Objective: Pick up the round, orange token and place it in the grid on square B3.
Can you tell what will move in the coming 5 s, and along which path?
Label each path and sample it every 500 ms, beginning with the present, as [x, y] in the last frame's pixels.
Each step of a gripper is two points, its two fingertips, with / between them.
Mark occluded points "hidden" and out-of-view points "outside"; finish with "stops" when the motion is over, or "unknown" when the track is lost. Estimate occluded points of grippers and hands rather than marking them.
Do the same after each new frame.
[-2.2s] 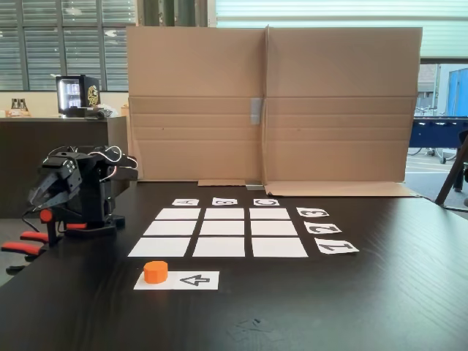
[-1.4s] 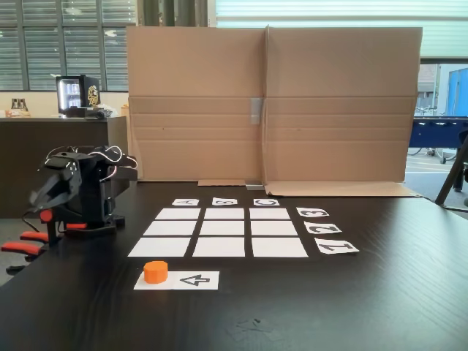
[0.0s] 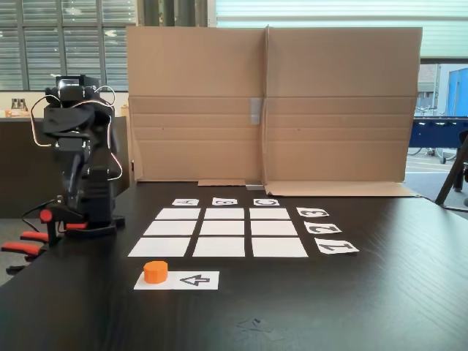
round orange token: [156, 272] [156, 272] [156, 272] [156, 272] [156, 272] [155, 272] [155, 272] [154, 273] [175, 228] [211, 165] [217, 159]
gripper: [72, 209]/[70, 207] [102, 214]/[107, 224] [111, 227]/[120, 245] [128, 233]/[147, 257] [136, 245]/[157, 272] [144, 252]/[173, 281] [149, 255]/[184, 283] [152, 274]/[158, 278] [173, 231]/[183, 230] [205, 175]/[214, 170] [209, 163]/[216, 158]

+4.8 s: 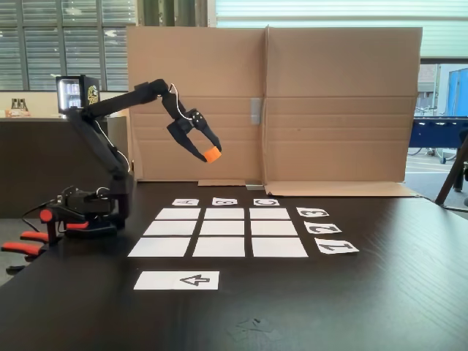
round orange token: [212, 154] [224, 165] [227, 189] [219, 203] [220, 209] [223, 210] stops
gripper: [208, 163]/[215, 157] [218, 171]/[226, 167] [221, 192]/[228, 190] [212, 207]/[220, 205] [213, 215]/[222, 213] [210, 213]/[240, 209] [206, 187]/[248, 155] [162, 176]/[165, 145] [37, 213]/[37, 213] stops

